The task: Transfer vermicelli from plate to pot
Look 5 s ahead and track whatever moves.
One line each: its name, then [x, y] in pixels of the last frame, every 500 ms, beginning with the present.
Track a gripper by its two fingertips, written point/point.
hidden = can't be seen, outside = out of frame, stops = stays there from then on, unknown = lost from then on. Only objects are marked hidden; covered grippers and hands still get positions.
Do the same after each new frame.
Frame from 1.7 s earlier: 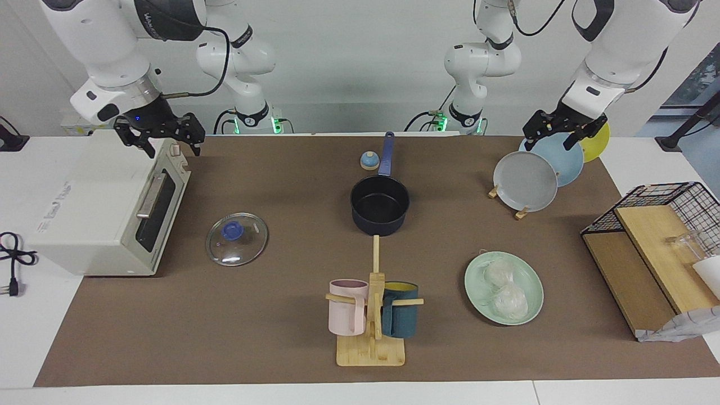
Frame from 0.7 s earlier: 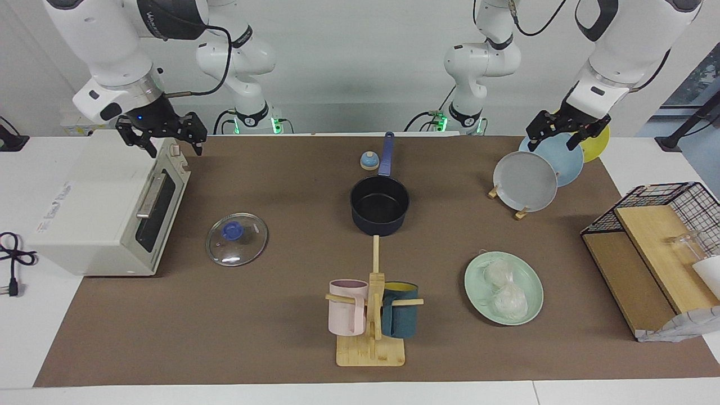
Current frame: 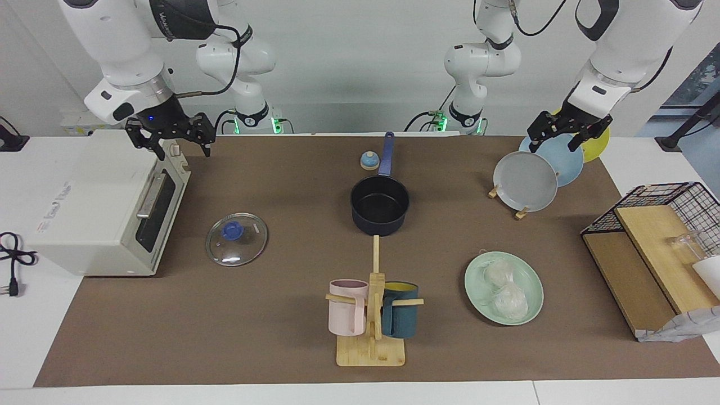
glass lid with blue knob: [237, 240] [237, 240] [237, 240] [237, 240] [237, 240] [238, 240] [239, 240] [240, 241] [241, 235] [242, 224] [243, 212]
white vermicelli bundle: [506, 290] [506, 290] [506, 290] [506, 290] [506, 291] [506, 288] [507, 280] [507, 273] [482, 256] [432, 230] [382, 205]
robot's left gripper: [536, 151]/[572, 149] [531, 161]/[567, 158] [509, 220]/[543, 218] [494, 272]/[525, 270] [491, 279]/[522, 277] [490, 279]/[517, 278] [497, 282]/[507, 282] [502, 277]/[508, 277] [468, 217]/[475, 217] [378, 181]/[385, 181] [380, 195]/[386, 194]
robot's right gripper: [168, 165]/[209, 162] [194, 215]/[231, 211] [215, 235]/[248, 230] [217, 236]/[250, 231] [219, 235]/[248, 230] [220, 236]/[247, 230] [222, 236]/[245, 232] [224, 235]/[247, 230] [226, 228]/[249, 222] [225, 210]/[250, 203] [230, 207]/[256, 200]

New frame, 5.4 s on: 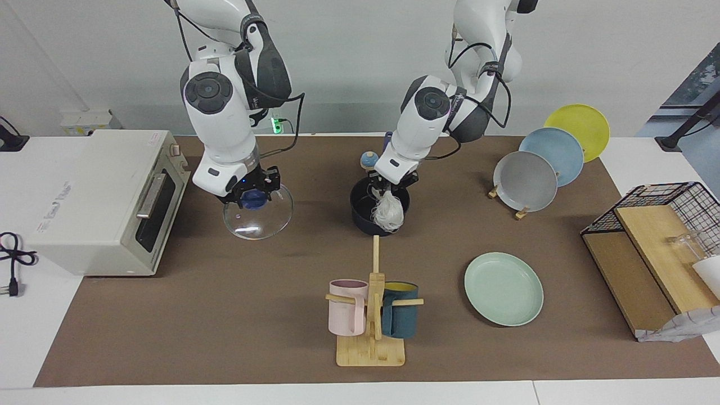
glass lid with blue knob: [258, 210] [260, 210] [262, 210] [268, 208] [274, 206] [330, 196] [368, 195] [379, 199] stops
white vermicelli bundle: [387, 209] [390, 190] [389, 199] [384, 208] stops
robot's left gripper: [381, 195]/[387, 195] [386, 165]/[393, 165] [380, 187]/[386, 187] [379, 201]/[385, 201] [388, 189]/[413, 189] [465, 164]/[499, 164] [508, 160]/[542, 160] [508, 155]/[543, 155] [521, 146]/[559, 145] stops
robot's right gripper: [243, 205]/[268, 199] [244, 206]/[269, 199] [245, 206]/[270, 199] [253, 204]/[278, 198] [259, 202]/[284, 195] [350, 182]/[374, 176] [369, 190]/[391, 185] [370, 194]/[390, 190] [370, 194]/[390, 190] [369, 194]/[393, 189] [305, 178]/[343, 176]

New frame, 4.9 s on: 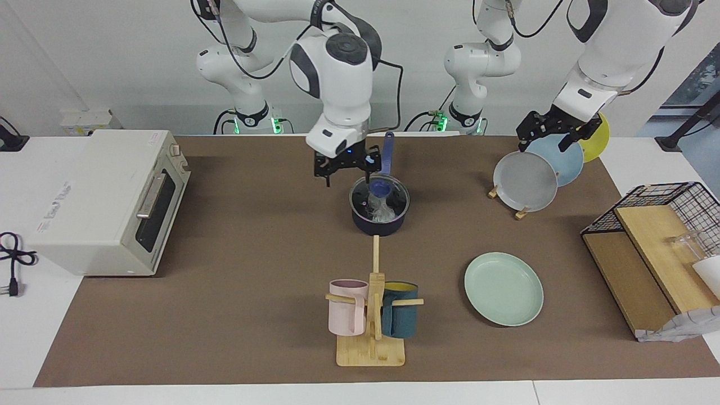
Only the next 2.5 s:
robot's right gripper: [329, 185]/[364, 182] [203, 160]/[245, 160] [158, 161]/[200, 160] [155, 155]/[196, 154] stops

